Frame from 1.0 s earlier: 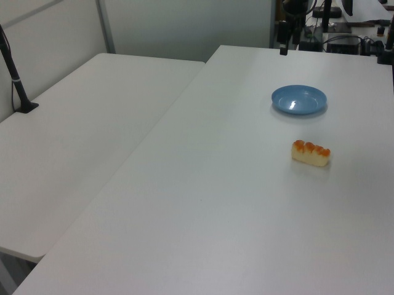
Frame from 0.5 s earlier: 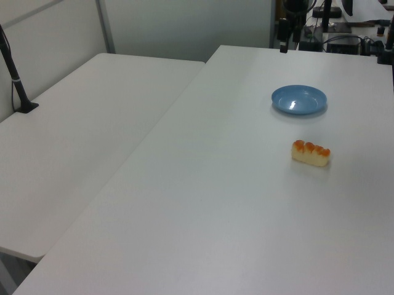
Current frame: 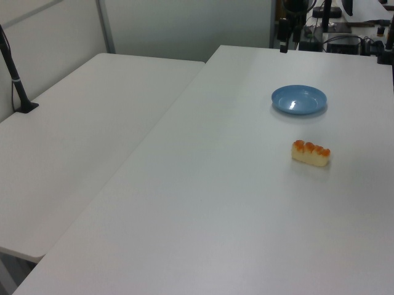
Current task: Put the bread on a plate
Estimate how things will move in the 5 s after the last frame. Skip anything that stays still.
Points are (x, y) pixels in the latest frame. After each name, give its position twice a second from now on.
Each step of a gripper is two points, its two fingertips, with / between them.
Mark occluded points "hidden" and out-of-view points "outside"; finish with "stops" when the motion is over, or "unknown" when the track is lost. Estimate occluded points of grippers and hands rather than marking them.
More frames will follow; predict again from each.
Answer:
bread loaf: (311, 153) (311, 153) (311, 153) (311, 153) (311, 153) (311, 153) (310, 153) (309, 154) (305, 133) (298, 94) (293, 81)
gripper: (295, 43)/(284, 53) (295, 43)/(284, 53) (300, 56)/(290, 67) (308, 89)/(298, 103) (314, 118)/(306, 134) (318, 136)/(312, 154) (314, 148)/(307, 167) (311, 157)/(308, 164) (308, 141)/(306, 147) (298, 96)/(296, 101) (295, 85)/(292, 89)

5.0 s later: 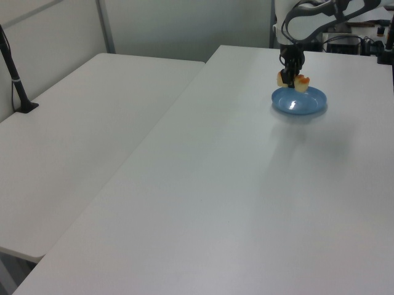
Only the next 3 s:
bread loaf: (293, 81) (295, 89) (294, 96) stops
gripper: (295, 85)/(292, 89) (297, 92)/(294, 96) (299, 93)/(292, 104) (298, 79)/(289, 92) (301, 49)/(290, 61) (293, 51)/(284, 64) (292, 54)/(282, 65)

